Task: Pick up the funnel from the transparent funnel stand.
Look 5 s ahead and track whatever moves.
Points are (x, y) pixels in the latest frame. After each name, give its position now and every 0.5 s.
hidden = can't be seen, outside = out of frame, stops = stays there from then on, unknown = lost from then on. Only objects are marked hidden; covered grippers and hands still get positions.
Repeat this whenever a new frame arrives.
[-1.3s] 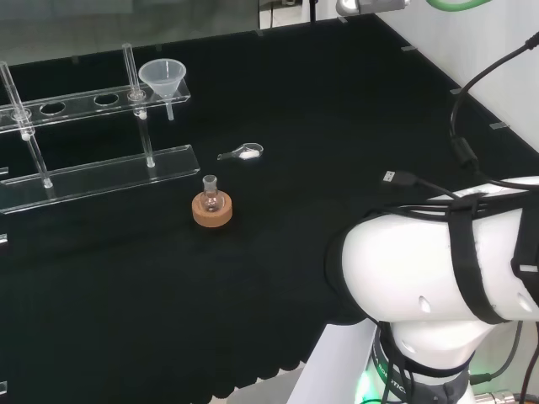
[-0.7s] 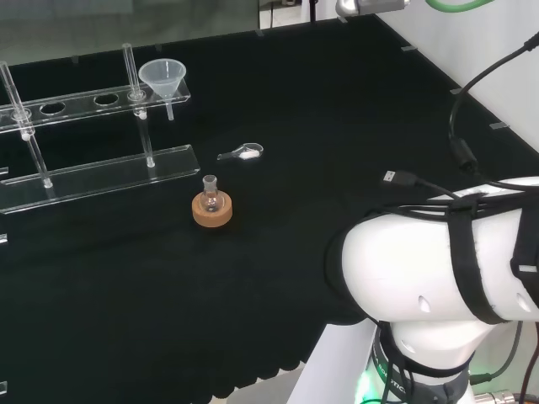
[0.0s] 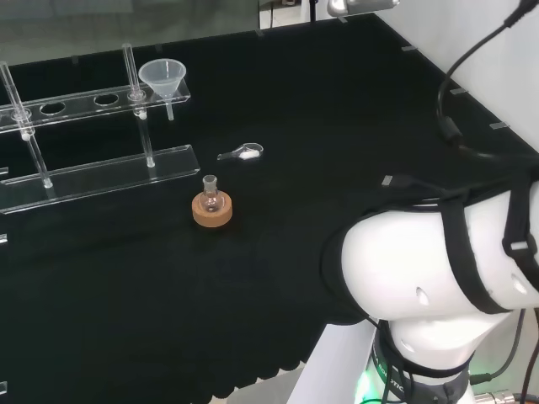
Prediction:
translucent plastic funnel: (163, 82) (163, 82) (163, 82) (163, 82) (163, 82) (163, 82) (163, 82) (163, 82) (163, 82) (163, 75) (163, 64)
robot's hand: outside outside outside (176, 8) (162, 43) (147, 65) (145, 75) (153, 73) (157, 76) (169, 79) (169, 42)

